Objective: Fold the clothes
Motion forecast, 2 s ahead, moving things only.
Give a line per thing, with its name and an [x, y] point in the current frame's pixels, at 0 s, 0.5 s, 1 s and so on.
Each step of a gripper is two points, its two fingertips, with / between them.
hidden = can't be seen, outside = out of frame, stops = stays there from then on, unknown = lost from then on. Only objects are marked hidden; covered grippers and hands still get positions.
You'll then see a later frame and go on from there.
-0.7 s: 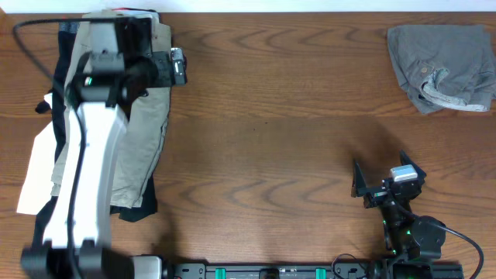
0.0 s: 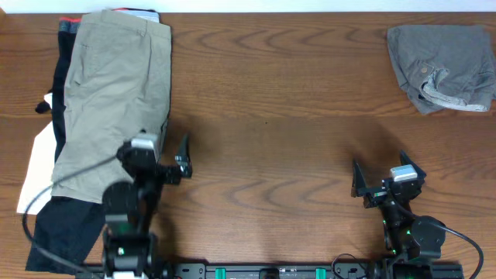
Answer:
robot's left gripper: [146, 131]/[187, 135] [149, 151]/[188, 156] [140, 156]/[180, 157] stops

